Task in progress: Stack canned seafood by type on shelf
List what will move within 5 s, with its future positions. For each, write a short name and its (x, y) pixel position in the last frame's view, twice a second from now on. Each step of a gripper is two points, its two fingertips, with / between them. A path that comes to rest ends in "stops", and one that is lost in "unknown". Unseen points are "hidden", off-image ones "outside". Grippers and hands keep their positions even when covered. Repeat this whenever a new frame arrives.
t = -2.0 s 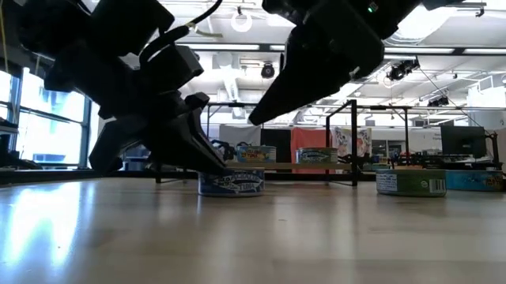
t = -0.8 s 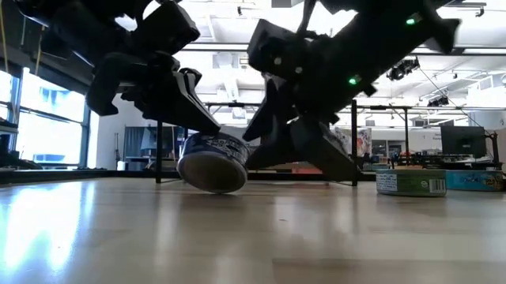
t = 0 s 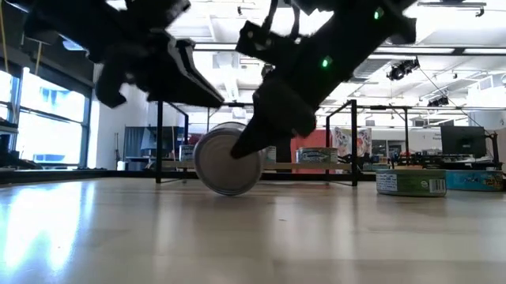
dark blue tuna can: (229, 159) (227, 160) (218, 159) (208, 119) (196, 46) (197, 8) (208, 29) (220, 71) (230, 105) (224, 102) (203, 87)
robot's left gripper: (223, 104)/(222, 106) (228, 125)/(220, 137) (219, 141)/(214, 146) (204, 124)/(201, 126) (189, 41)/(182, 36) outside (183, 18)/(179, 21) (219, 60)/(215, 71) (239, 79)/(229, 86) (233, 82)/(227, 85) (211, 55)/(210, 65)
robot's right gripper: (235, 152)/(239, 146) (231, 149)/(236, 146) (221, 132)/(231, 131) (267, 92)/(274, 92) (234, 70)/(244, 85) outside (206, 54)/(212, 57) (223, 102)/(229, 103) (225, 107)/(230, 107) (230, 107)/(237, 106) (259, 101)/(266, 103)

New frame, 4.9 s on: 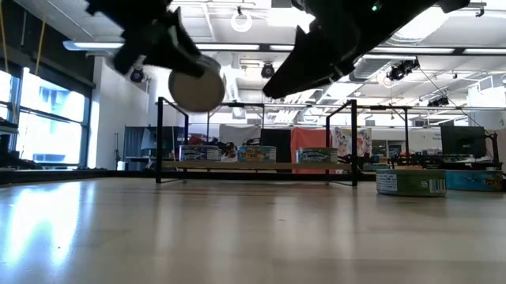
dark blue tuna can: (197, 84) (229, 101) (219, 114) (209, 128) (203, 136) (203, 138) stops
green tuna can: (411, 183) (411, 183) (411, 183) (411, 183) (411, 183) (411, 183) (411, 183) (404, 183) (388, 183) (371, 184) (343, 184)
robot's left gripper: (204, 64)/(202, 72) (235, 81)/(235, 87) (215, 115)/(214, 122) (214, 124)/(211, 133) (210, 125)/(204, 138) (210, 128)/(201, 142) (223, 105)/(217, 118) (236, 69)/(235, 69) (206, 53)/(204, 46) (206, 55)/(204, 48) (209, 46)/(205, 38)
robot's right gripper: (265, 94)/(272, 96) (240, 107)/(249, 108) (245, 109)/(253, 110) (245, 109)/(253, 110) (245, 109)/(253, 110) (245, 109)/(253, 110) (250, 111)/(259, 110) (268, 84)/(273, 97) (335, 61)/(334, 71) (436, 162)/(440, 161) (277, 65)/(278, 67)

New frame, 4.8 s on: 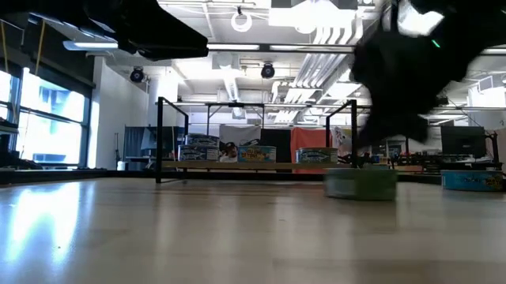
green tuna can: (361, 184) (317, 183) (274, 183) (265, 183) (266, 183) (267, 183) (273, 172) (281, 159) (290, 139) (295, 108) (311, 126)
robot's left gripper: (207, 52)/(206, 45) (212, 51)/(199, 41) (231, 54)/(220, 46) (224, 110)/(206, 117) (257, 157)/(246, 167) (260, 172)/(255, 175) (276, 135)/(276, 135) (282, 126)/(282, 126) (219, 105)/(219, 105) (216, 101)/(216, 101) (212, 99)/(212, 99)
robot's right gripper: (354, 155)/(354, 155) (343, 123)/(343, 123) (306, 152)/(307, 153) (276, 116)/(276, 117) (284, 60)/(284, 61) (307, 59)/(304, 63) (303, 147)/(297, 123) (275, 162)/(276, 142) (288, 115)/(292, 108) (288, 106)/(289, 100) (304, 125)/(306, 121)

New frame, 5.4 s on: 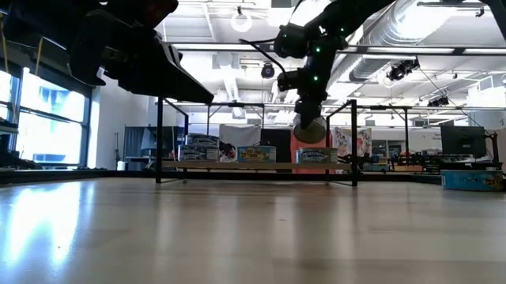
green tuna can: (310, 127) (312, 137) (312, 142) stops
green tuna can: hidden hidden hidden hidden hidden hidden hidden (332, 188) (290, 186) (262, 185) (247, 186)
robot's left gripper: (212, 99)/(212, 99) (213, 98)/(213, 98) (213, 98)/(213, 98) (212, 98)/(212, 98) (204, 93)/(204, 93) (204, 93)/(204, 93) (204, 91)/(204, 91) (211, 77)/(211, 77) (208, 77)/(208, 77) (200, 172)/(200, 172) (214, 131)/(214, 131)
robot's right gripper: (303, 127)/(304, 122) (304, 138)/(305, 133) (305, 141)/(305, 132) (280, 121)/(284, 117) (426, 101)/(404, 108) outside outside (469, 177)/(469, 177) (303, 115)/(303, 116) (290, 185)/(291, 185) (331, 198)/(331, 198)

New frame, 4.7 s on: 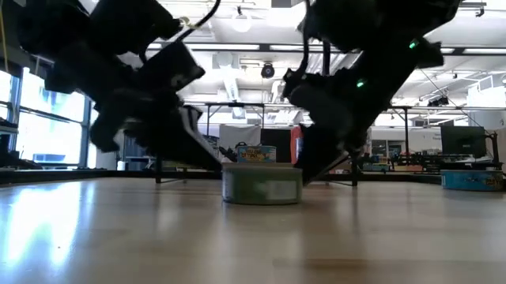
green tuna can: (262, 185) (238, 187) (244, 188) (249, 189) (249, 189) (278, 190) (267, 188) (256, 185) (248, 183) (254, 183) (261, 183)
robot's left gripper: (221, 170)/(221, 170) (162, 125)/(162, 125) (202, 182)/(202, 182) (231, 147)/(231, 147) (181, 157)/(181, 157) (248, 155)/(248, 155) (176, 126)/(176, 126) (249, 169)/(249, 169) (244, 98)/(244, 98) (235, 161)/(227, 167) (243, 171)/(242, 172)
robot's right gripper: (290, 187)/(291, 187) (314, 175)/(315, 175) (269, 173)/(270, 173) (319, 195)/(319, 195) (288, 167)/(288, 167) (314, 202)/(314, 202) (325, 180)/(330, 182) (295, 173)/(301, 175) (287, 154)/(289, 151) (273, 144)/(276, 142) (282, 168)/(268, 148)

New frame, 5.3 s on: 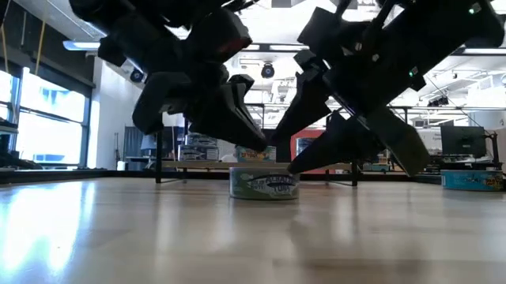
green tuna can: (265, 183) (266, 183) (267, 184) (276, 177) (288, 164) (296, 148) (302, 122) (311, 120) (321, 133) (319, 140) (319, 140)
robot's left gripper: (265, 147)/(265, 147) (267, 142)/(262, 145) (258, 178)/(252, 182) (272, 152)/(272, 152) (288, 132)/(288, 132) (230, 142)/(230, 142) (242, 124)/(242, 124) (243, 108)/(243, 108) (243, 108)/(243, 108) (243, 108)/(243, 108) (237, 104)/(237, 104)
robot's right gripper: (290, 168)/(275, 140) (299, 168)/(295, 138) (307, 156)/(305, 130) (293, 167)/(287, 138) (294, 183)/(285, 153) (300, 159)/(302, 151) (292, 111)/(296, 105) (318, 135)/(318, 129) (318, 141)/(318, 129) (298, 127)/(301, 117) (430, 139)/(413, 137)

